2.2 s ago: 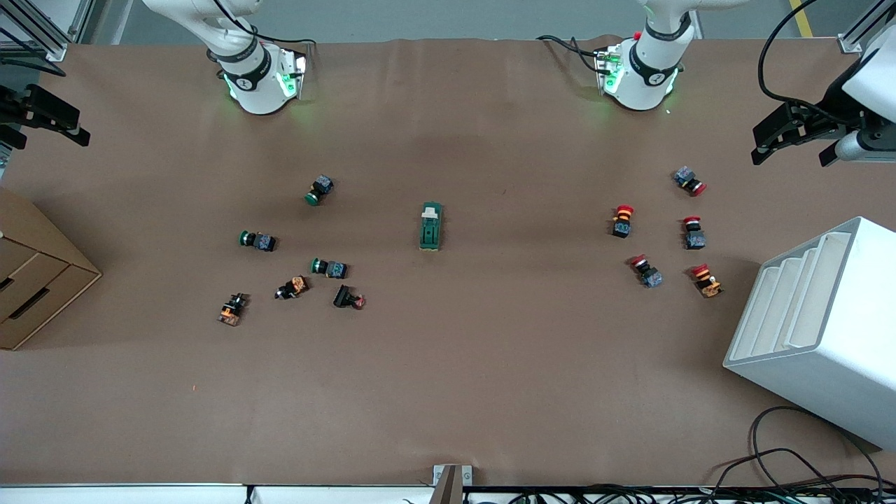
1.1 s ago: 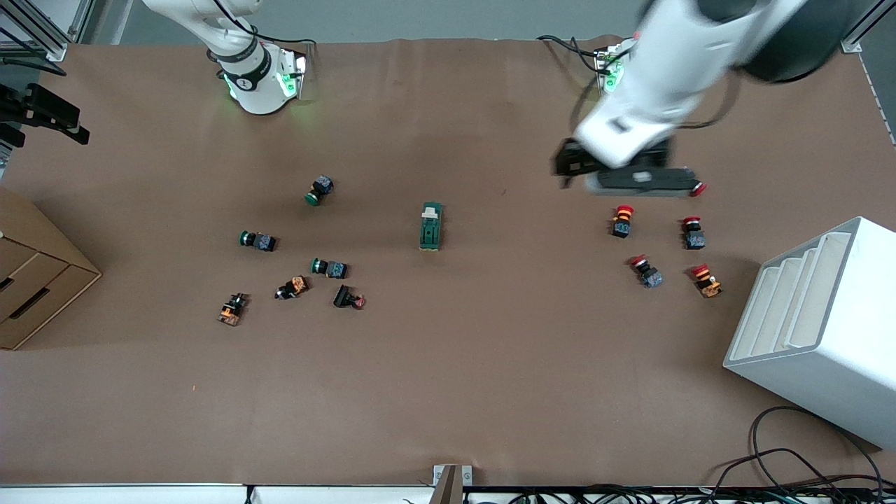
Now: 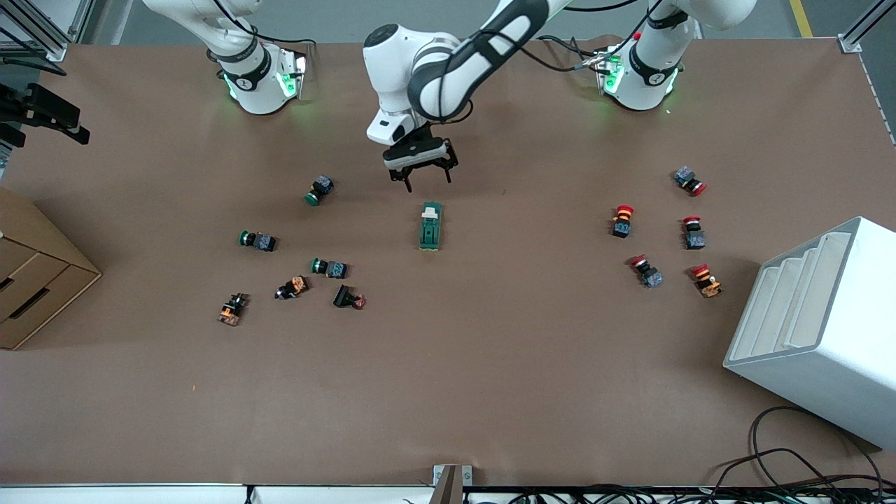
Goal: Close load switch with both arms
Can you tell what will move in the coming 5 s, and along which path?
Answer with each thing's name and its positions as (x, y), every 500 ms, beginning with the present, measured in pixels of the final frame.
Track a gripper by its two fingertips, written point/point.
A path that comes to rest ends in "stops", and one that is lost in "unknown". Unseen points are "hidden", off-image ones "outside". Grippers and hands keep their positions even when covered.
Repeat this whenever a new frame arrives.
robot's left gripper: (412, 190)/(448, 181) (416, 194)/(449, 188) (416, 198)/(449, 197) (419, 206)/(452, 208) stops
robot's right gripper: (26, 141)/(86, 139) (26, 141)/(86, 139) (26, 141)/(86, 138) (18, 140)/(79, 138) (56, 201)/(111, 199) (118, 218)/(166, 231) (266, 195)/(298, 229) (365, 203)/(379, 240) (420, 207)/(428, 240) (425, 205)/(433, 238) (428, 206)/(436, 238)

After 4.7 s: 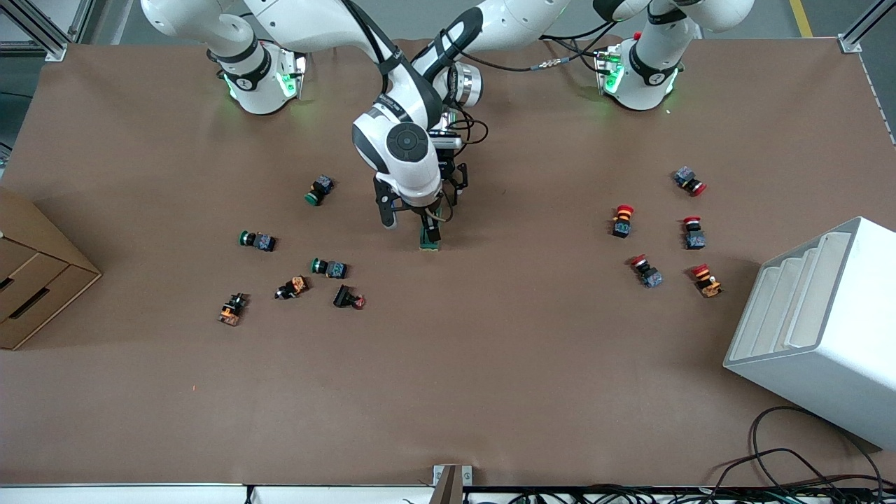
robot's right gripper: (425, 203)/(434, 235) (428, 207)/(436, 239) (427, 210)/(435, 241) (426, 213)/(434, 244) (422, 233)/(428, 265) (423, 243)/(429, 275) (423, 255)/(428, 288) (394, 263)/(410, 296) (294, 270)/(328, 293) (160, 261)/(206, 267) (67, 244)/(118, 250)

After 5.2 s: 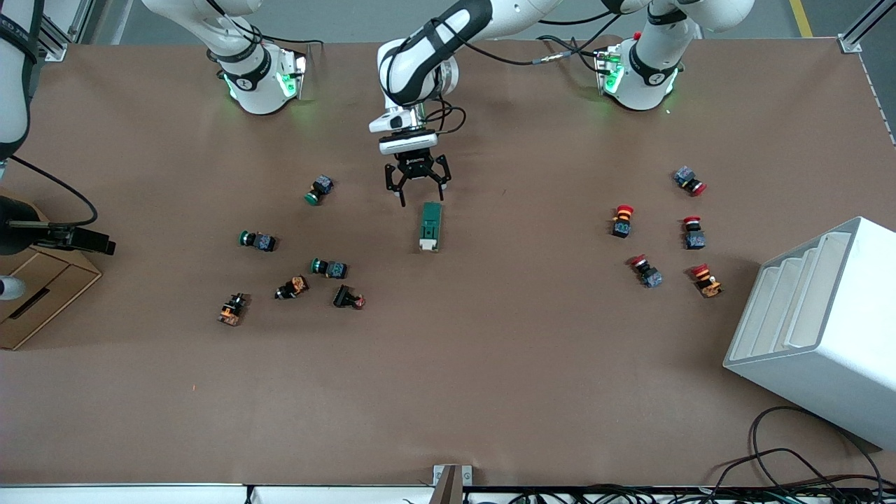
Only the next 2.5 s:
robot's left gripper: (406, 207)/(441, 201) (418, 223)/(459, 212) (505, 236)/(558, 226) (666, 223)/(728, 217) (755, 172)/(821, 173) (769, 149)/(834, 151)
robot's right gripper: (58, 243)/(110, 248) (61, 224)/(114, 229) (45, 205)/(101, 209) (41, 174)/(97, 177) (17, 141)/(77, 143) (21, 142)/(81, 142)

